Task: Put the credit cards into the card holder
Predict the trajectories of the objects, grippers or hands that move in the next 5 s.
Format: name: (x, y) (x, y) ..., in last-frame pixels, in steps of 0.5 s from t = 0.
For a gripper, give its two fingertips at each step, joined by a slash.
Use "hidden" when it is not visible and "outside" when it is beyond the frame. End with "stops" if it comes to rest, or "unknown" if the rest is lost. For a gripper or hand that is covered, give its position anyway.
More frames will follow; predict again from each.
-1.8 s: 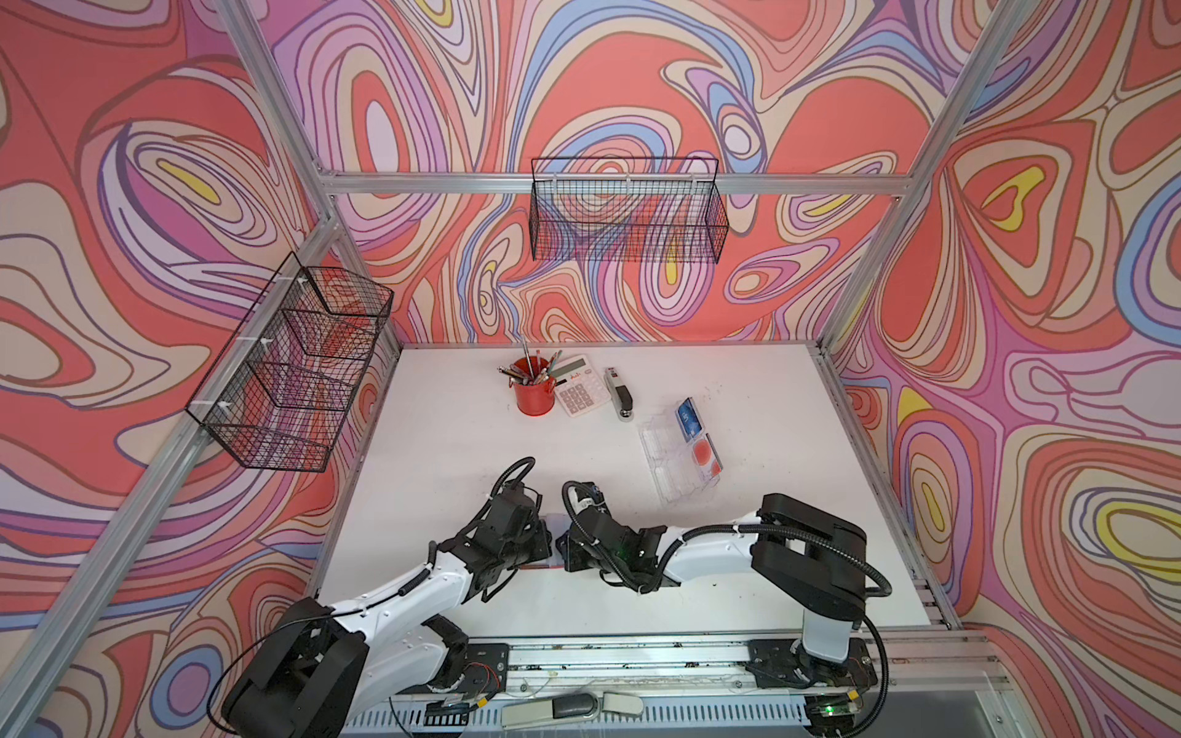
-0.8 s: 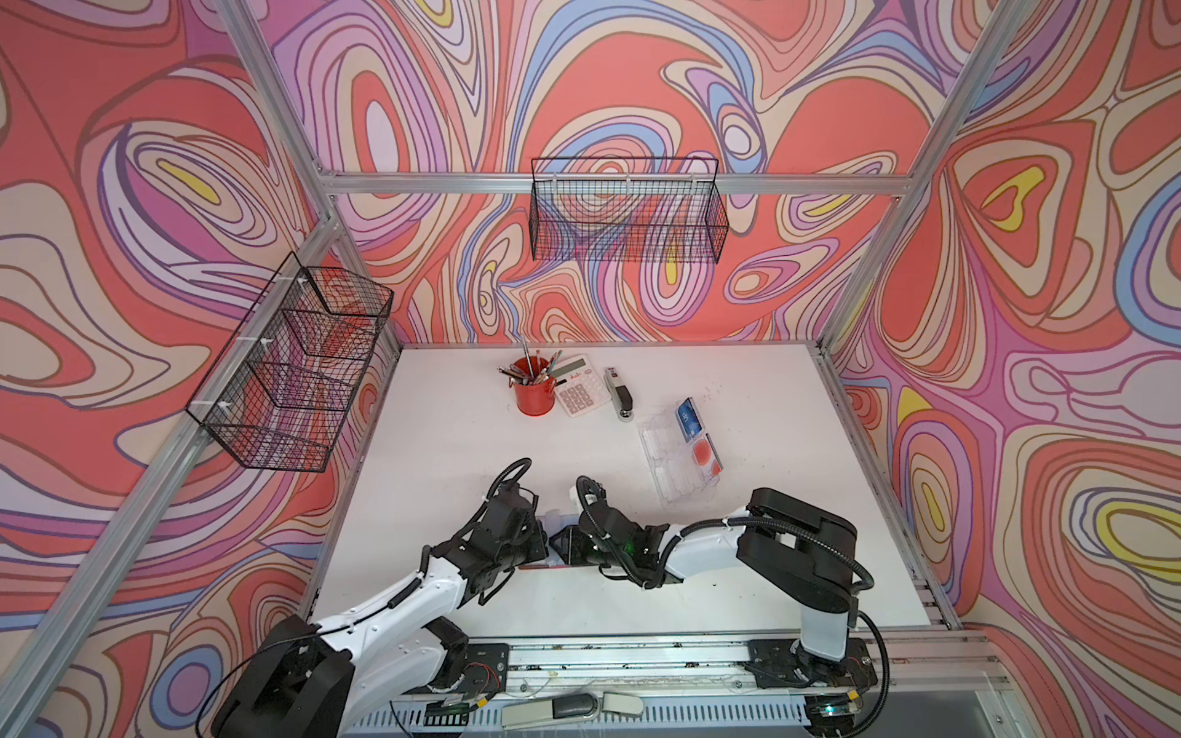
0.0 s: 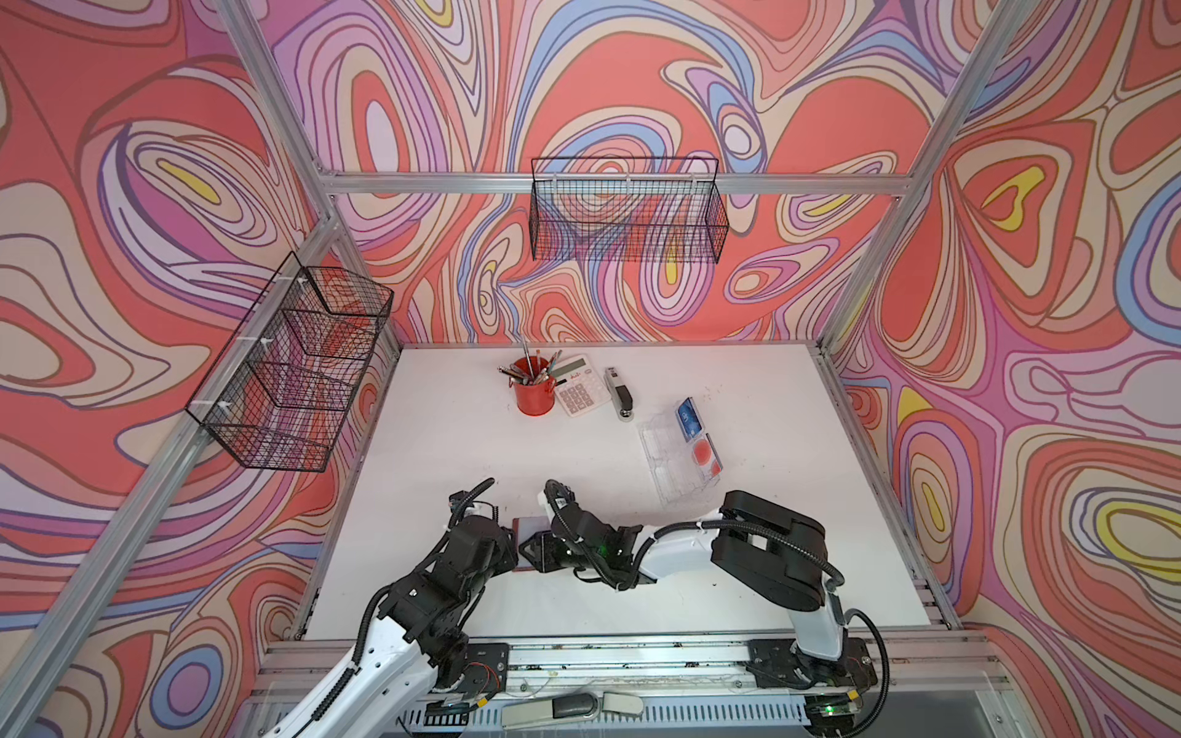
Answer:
red card holder: (552, 542) (552, 542) (566, 538) (582, 532) (592, 528) stops
robot's left gripper: (495, 540)/(514, 533) (509, 552)/(527, 543) (524, 549)/(540, 540) (545, 545)/(562, 536) (544, 542)/(566, 534) (481, 533)/(518, 521) (472, 546)/(514, 535) stops
robot's right gripper: (520, 549)/(530, 547) (548, 534)/(558, 532) (603, 481)/(619, 481) (672, 431)/(698, 435) (664, 419)/(688, 421) (681, 399)/(701, 399) (684, 411)/(697, 411) (688, 415)/(689, 415) stops

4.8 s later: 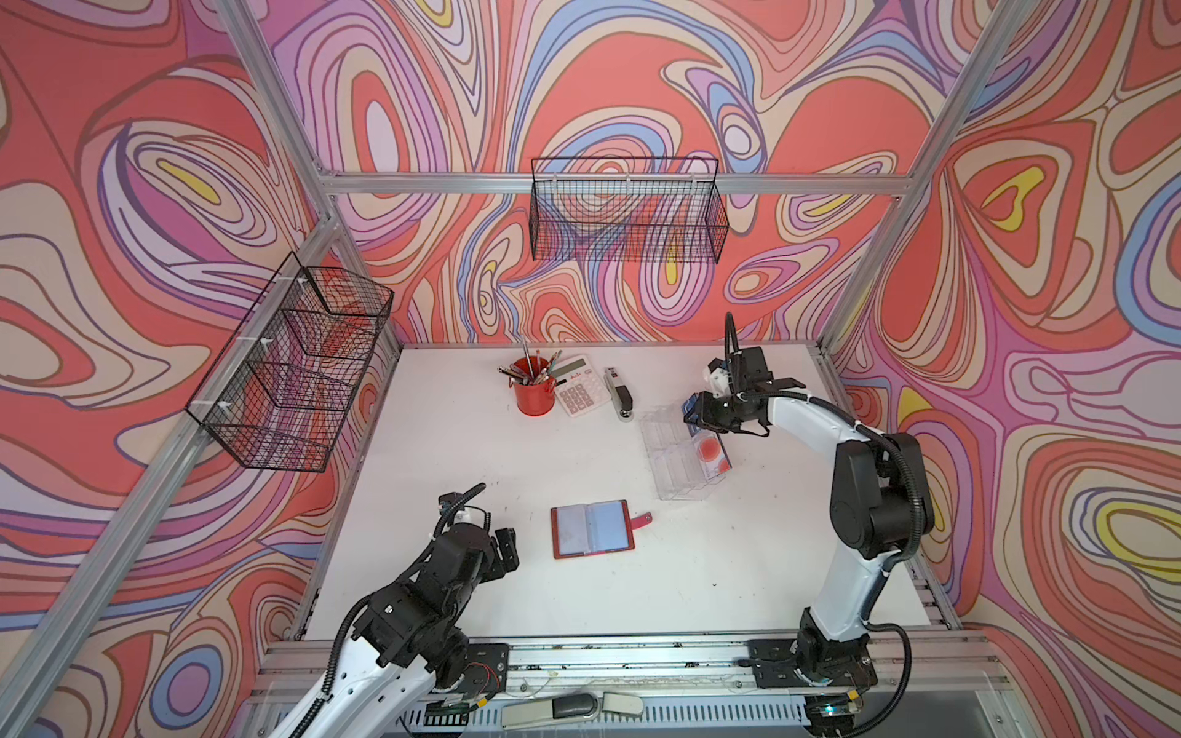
white patterned credit card: hidden hidden hidden hidden (692, 408) (693, 404) (697, 400) (701, 397) (600, 480) (587, 510) (577, 528)
robot's left gripper: (472, 543)/(514, 532) (472, 543)/(514, 531) (471, 542)/(513, 531) (471, 542)/(513, 531) (471, 542)/(513, 531) (471, 542)/(513, 531) (472, 543)/(515, 530) (471, 551)/(509, 530) (449, 557)/(491, 532) (460, 558)/(500, 533) (489, 565)/(521, 538)
robot's right gripper: (685, 419)/(692, 422) (683, 419)/(691, 422) (685, 413)/(693, 415) (686, 412)/(694, 414) (690, 410)/(694, 411) (693, 409)/(693, 409) (709, 395)/(709, 395) (707, 401)/(707, 401) (609, 486)/(609, 486) (591, 538)/(591, 538) (590, 540)/(590, 540)

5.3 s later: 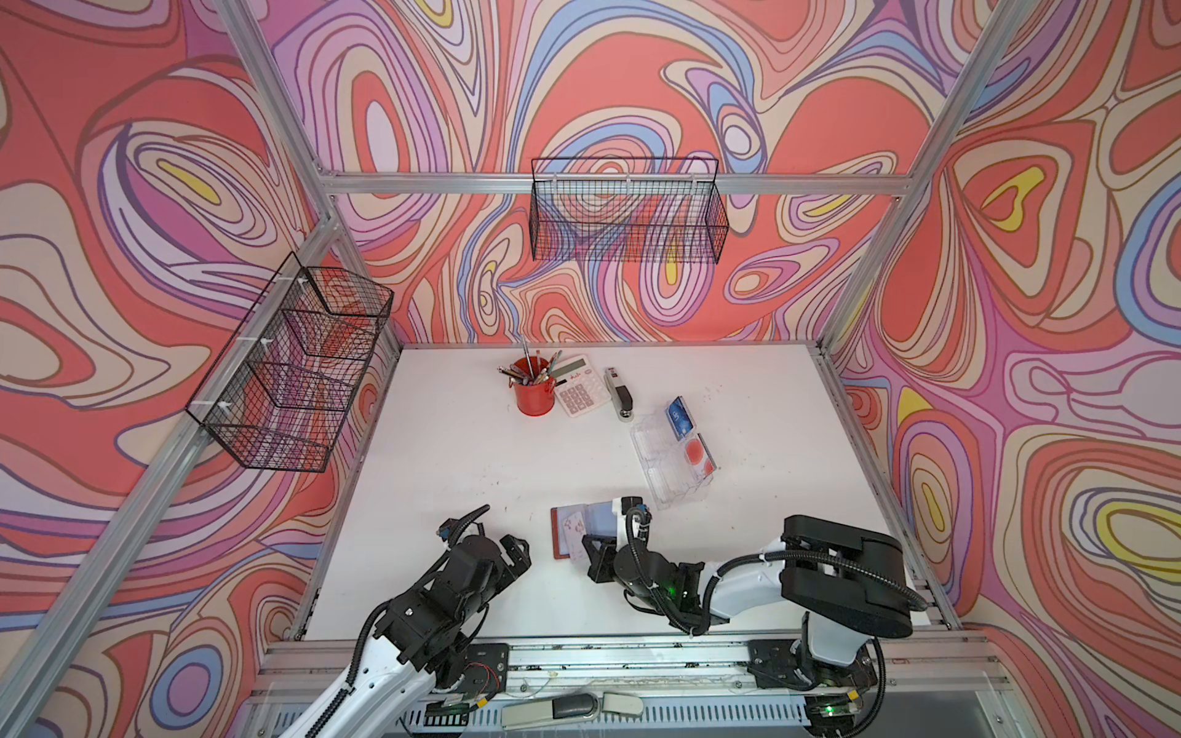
white patterned credit card: (574, 530) (572, 528) (592, 504) (590, 509) (592, 511) (590, 515) (588, 520) (584, 523) (577, 527) (573, 532) (570, 537)
robot's left gripper: (492, 573)/(526, 544) (503, 568)/(533, 538) (514, 561)/(544, 534) (521, 557)/(553, 533) (523, 556)/(554, 532) (525, 555)/(557, 532) (528, 555)/(559, 531) (529, 555)/(560, 532) (537, 549)/(568, 527) stops
robot's right gripper: (584, 539)/(584, 539) (583, 539)/(583, 539) (599, 513)/(599, 513) (600, 517)/(600, 517) (602, 520)/(602, 520) (599, 522)/(599, 522) (595, 526)/(595, 526) (593, 531)/(593, 531) (585, 535)/(585, 535) (578, 537)/(578, 537) (580, 535)/(588, 535)

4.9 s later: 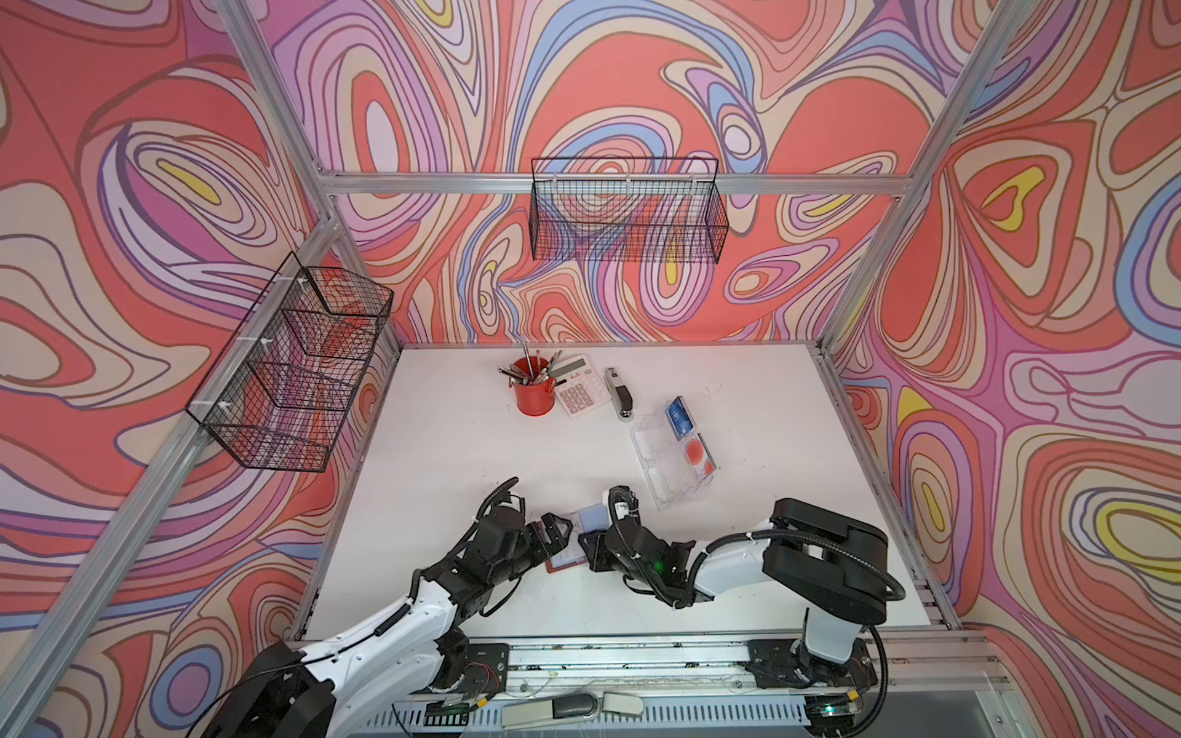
robot's right gripper: (579, 538)/(586, 538) (581, 533)/(591, 532) (566, 538)/(572, 538) (577, 534)/(588, 533) (600, 534)/(612, 533) (598, 533)/(608, 533) (595, 530)/(607, 529) (594, 535)/(605, 534) (590, 535)/(601, 534) (567, 541)/(577, 539) (566, 542)/(574, 541)

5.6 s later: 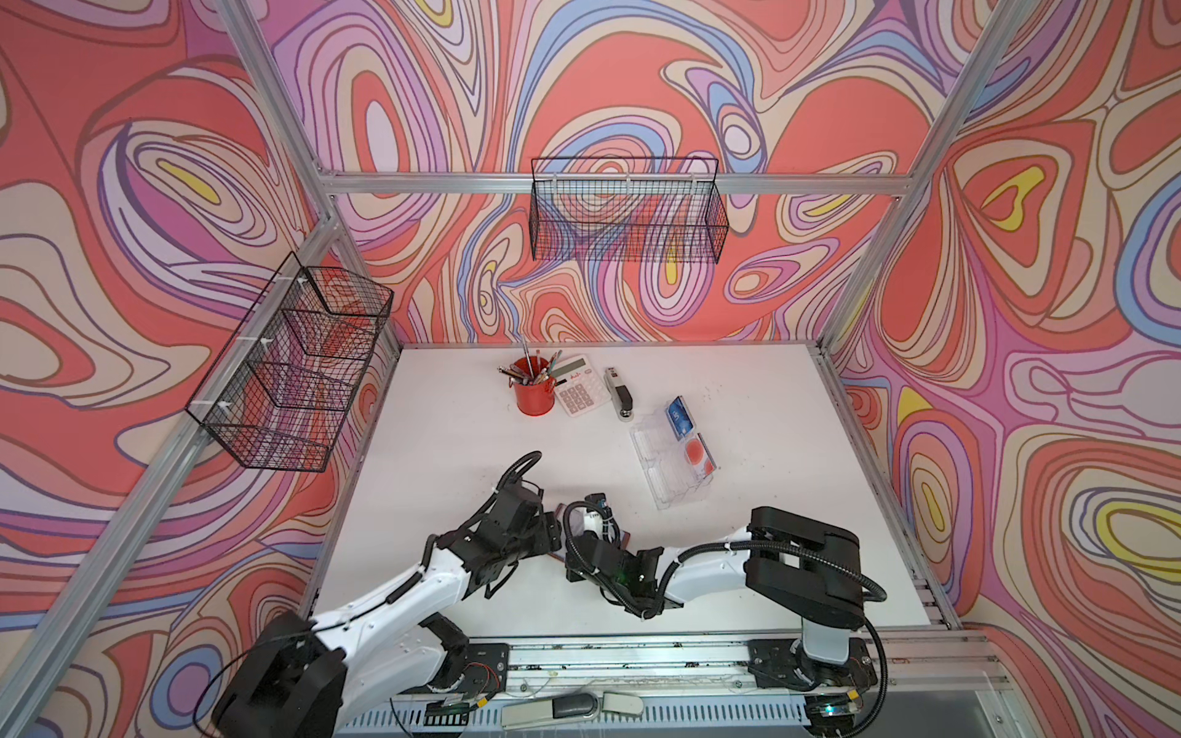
red card holder: (587, 537) (586, 539) (583, 541) (585, 542) (587, 544) (584, 544) (575, 544) (562, 546) (550, 547) (547, 544) (563, 533)
robot's left gripper: (527, 534)/(560, 526) (539, 539)/(567, 538) (555, 521)/(583, 522) (550, 529)/(582, 529) (544, 532)/(576, 531) (542, 534)/(574, 532) (538, 539)/(569, 537) (502, 541)/(537, 531) (464, 565)/(490, 547) (490, 558)/(503, 548) (520, 562)/(528, 555)
robot's right gripper: (567, 543)/(573, 542) (570, 545)/(575, 544) (570, 545)/(574, 545) (576, 550)/(584, 548) (588, 549)/(600, 549) (578, 546)/(591, 547) (574, 542)/(586, 547) (547, 545)/(557, 548) (523, 545)/(533, 546) (506, 543)/(519, 543) (556, 528)/(567, 529)

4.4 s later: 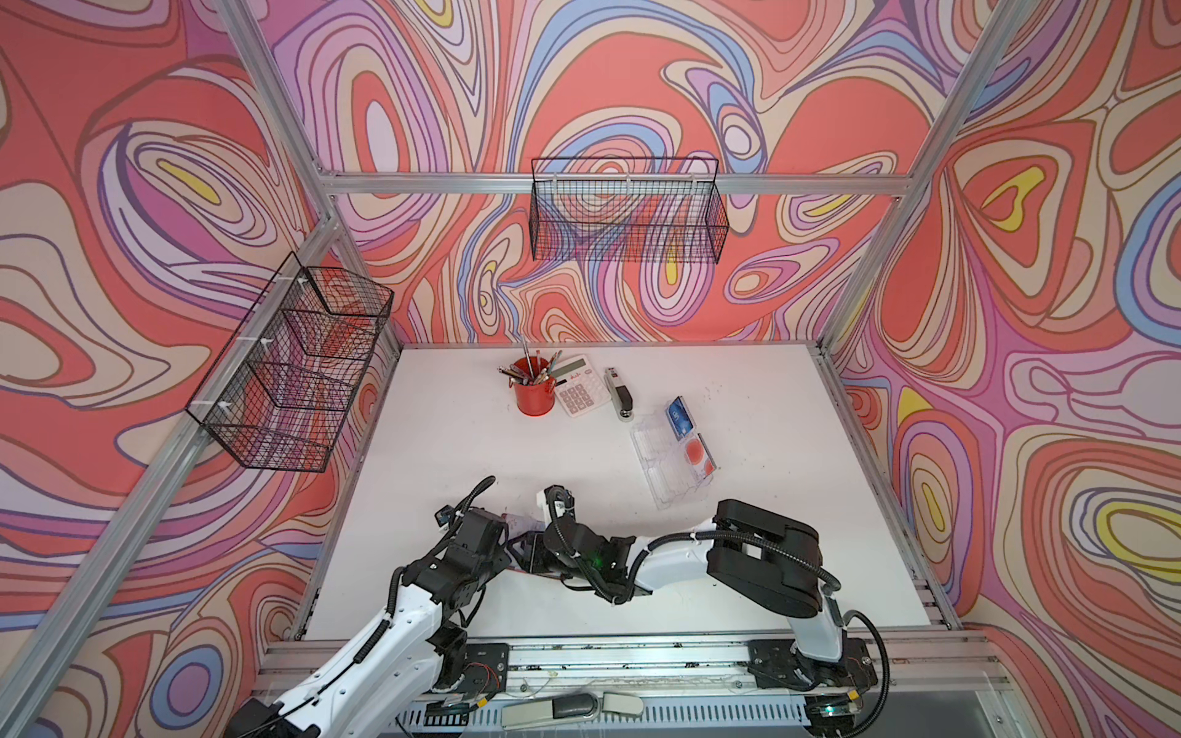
red card holder: (543, 546) (563, 533) stops
robot's left gripper: (483, 562)/(498, 551) (524, 561)/(531, 555) (499, 547)/(512, 539) (482, 553)/(517, 538) (463, 558)/(500, 534) stops
robot's right gripper: (508, 544)/(520, 544) (550, 529)/(562, 530) (532, 524)/(541, 523) (566, 492)/(585, 487) (692, 410)/(710, 413) (677, 426)/(688, 428) (672, 414)/(682, 415) (668, 415)/(677, 417) (667, 416)/(676, 417) (669, 411)/(676, 412) (675, 408)/(678, 409)

